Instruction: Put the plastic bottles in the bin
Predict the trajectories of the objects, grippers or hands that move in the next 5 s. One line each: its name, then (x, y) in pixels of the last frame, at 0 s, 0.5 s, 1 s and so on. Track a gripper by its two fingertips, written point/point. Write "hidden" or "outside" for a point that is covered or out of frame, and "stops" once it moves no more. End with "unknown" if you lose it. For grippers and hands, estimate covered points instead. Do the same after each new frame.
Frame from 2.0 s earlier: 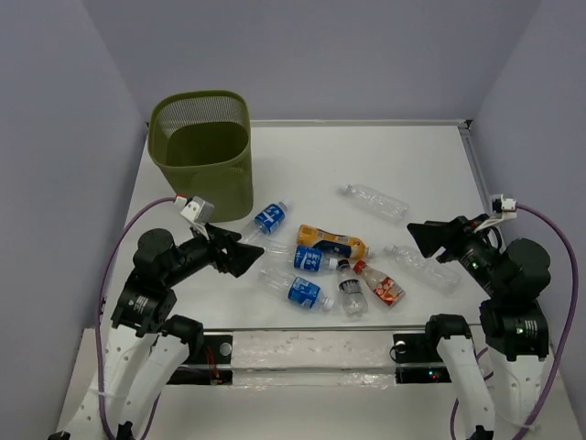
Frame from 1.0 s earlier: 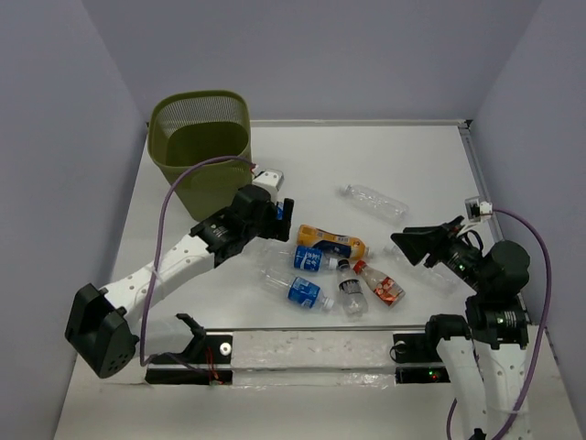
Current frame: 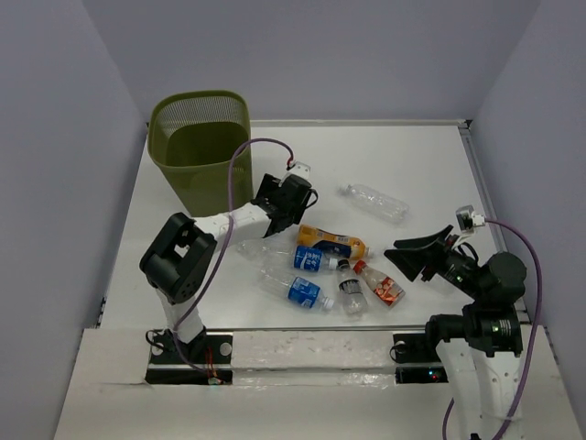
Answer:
blue-label water bottle: (264, 228) (264, 230) (234, 181) (185, 98) (179, 80) (196, 128) (202, 159) (207, 181) stops
blue-label water bottle: (295, 289) (295, 289) (295, 289) (295, 289) (295, 289) (297, 290) (290, 297) (283, 301) (269, 216) (220, 112) (181, 149)
robot's left gripper: (264, 199)/(289, 209) (263, 210)/(281, 218) (263, 171)/(285, 178) (177, 71)/(210, 64) (152, 57)/(179, 45) (160, 85)/(193, 71) (143, 80)/(177, 63) (163, 183)/(193, 172) (178, 231)/(205, 219) (237, 263)/(253, 251) (265, 269)/(281, 255)
robot's right gripper: (384, 251)/(392, 242) (384, 252)/(392, 243) (382, 252)/(390, 243) (346, 260)/(352, 251) (285, 295)/(299, 274) (283, 291)/(298, 269) (278, 300)/(290, 279) (268, 305)/(278, 287) (252, 244)/(265, 229) (205, 77)/(225, 67) (185, 139)/(207, 116)

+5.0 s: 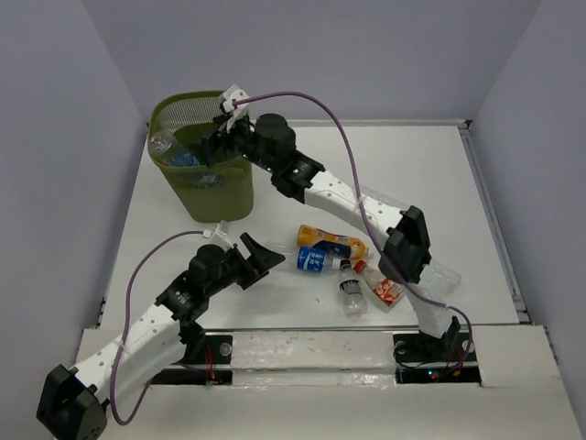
blue-label water bottle: (179, 154) (211, 165) (213, 174) stops
blue-label water bottle: (302, 258) (302, 258) (302, 258) (302, 258) (302, 257) (295, 259) (287, 244) (264, 225) (224, 156) (192, 126) (205, 149)
orange bottle: (333, 243) (333, 243) (333, 243) (333, 243) (333, 243) (333, 244) (330, 239) (330, 216) (339, 204) (338, 202) (294, 150)
robot's left gripper: (267, 269)/(282, 256) (270, 271)/(288, 254) (267, 268)/(284, 250) (266, 261)/(284, 243) (266, 253)/(284, 236) (262, 249)/(277, 236) (248, 232)/(264, 220) (224, 219)/(241, 207) (179, 160)/(196, 142) (133, 113)/(153, 92) (137, 125)/(166, 103)
robot's right gripper: (188, 143)/(210, 119) (283, 200)/(303, 175) (307, 242)/(329, 227) (312, 257)/(335, 242) (313, 237)/(336, 222) (308, 245)/(327, 229) (307, 240)/(319, 227) (307, 219)/(319, 207) (320, 195)/(335, 182) (320, 196)/(334, 183) (280, 150)/(292, 135)

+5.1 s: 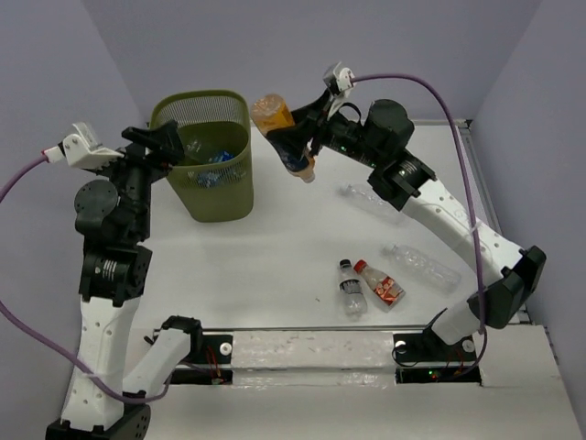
orange bottle: (283, 137) (238, 138) (198, 153) (182, 159) (182, 159) (182, 159) (182, 159) (182, 159) (182, 159) (182, 159) hidden
small black-capped bottle: (352, 289) (352, 289) (352, 289) (352, 289) (353, 289) (338, 282) (314, 264) (295, 238) (280, 198) (240, 132) (214, 141)
small red-capped bottle: (380, 283) (380, 283) (380, 283) (380, 283) (380, 283) (381, 283) (381, 283) (371, 283) (357, 279) (352, 262) (328, 222)
robot's left gripper: (148, 137)/(178, 120) (220, 222)/(245, 218) (258, 245)/(279, 247) (308, 267)/(334, 270) (337, 282)/(363, 287) (336, 278)/(354, 281) (308, 268)/(325, 271) (285, 245)/(301, 246) (278, 200)/(295, 199) (215, 115)/(234, 106) (185, 123)/(216, 108)
robot's right gripper: (268, 131)/(279, 116) (208, 81)/(218, 67) (202, 122)/(221, 103) (338, 170)/(364, 158) (369, 237)/(391, 235) (368, 264)/(395, 268) (368, 277)/(400, 281) (356, 280)/(379, 281) (342, 281)/(363, 280) (338, 263)/(355, 260) (318, 223)/(334, 217)

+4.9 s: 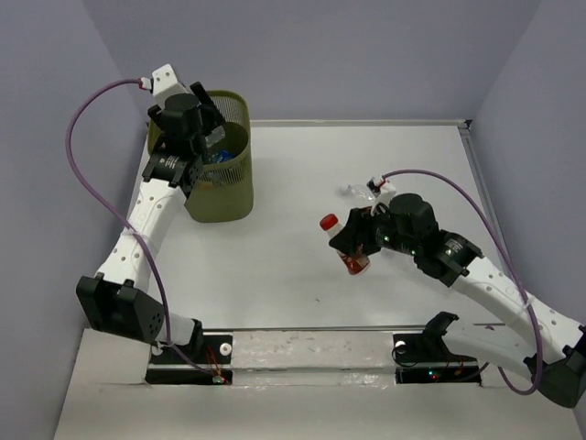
small black-capped bottle: (210, 137) (226, 149) (227, 149) stops
small red-capped bottle: (345, 245) (281, 161) (250, 162) (219, 163) (208, 160) stops
clear unlabelled bottle: (375, 202) (375, 202) (375, 202) (375, 202) (375, 202) (375, 202) (375, 202) (378, 202) (351, 209) (309, 211) (281, 233)
robot's left gripper: (184, 119)/(211, 105) (168, 157)/(200, 146) (192, 200)/(222, 196) (206, 198)/(235, 196) (290, 201)/(319, 206) (337, 213)/(365, 207) (351, 202)/(375, 189) (359, 197)/(377, 187) (338, 194)/(352, 190) (293, 197)/(308, 194) (261, 215)/(273, 218)
robot's right gripper: (329, 242)/(345, 237) (266, 158)/(281, 153) (206, 106)/(222, 100) (204, 110)/(225, 101) (352, 159)/(352, 159) (414, 204)/(423, 207) (410, 215)/(429, 216) (395, 222)/(419, 221) (399, 225)/(427, 225) (383, 229)/(413, 229) (383, 253)/(416, 251)

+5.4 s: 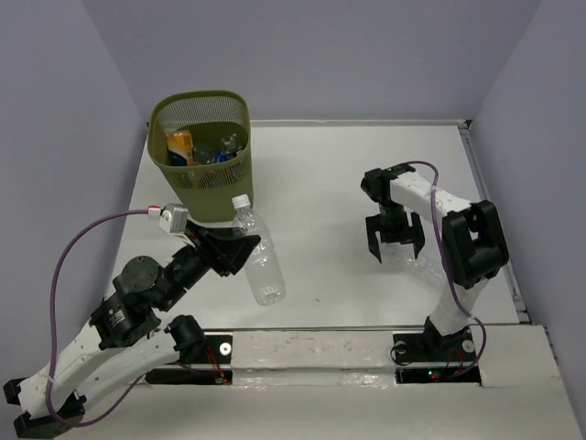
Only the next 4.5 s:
clear unlabelled bottle: (259, 251) (253, 250) (253, 246) (257, 221) (236, 181) (209, 138) (209, 136) (204, 133) stops
clear unlabelled bottle: (422, 267) (412, 267) (402, 261) (355, 242) (331, 223) (316, 206) (277, 179) (237, 161) (220, 150) (223, 147)
robot's left gripper: (248, 228)/(261, 234) (240, 229)/(253, 234) (240, 226)/(254, 230) (243, 213)/(260, 213) (183, 121)/(201, 111) (161, 105)/(191, 85) (147, 137)/(178, 120) (164, 190)/(195, 184) (159, 192)/(191, 188) (175, 197)/(207, 199)
robot's right gripper: (384, 261)/(416, 258) (393, 253)/(424, 250) (397, 245)/(410, 246) (343, 217)/(356, 217) (332, 208)/(343, 206) (313, 191)/(322, 188) (249, 96)/(259, 91) (199, 112)/(218, 104) (218, 91)/(246, 77) (338, 200)/(361, 180)

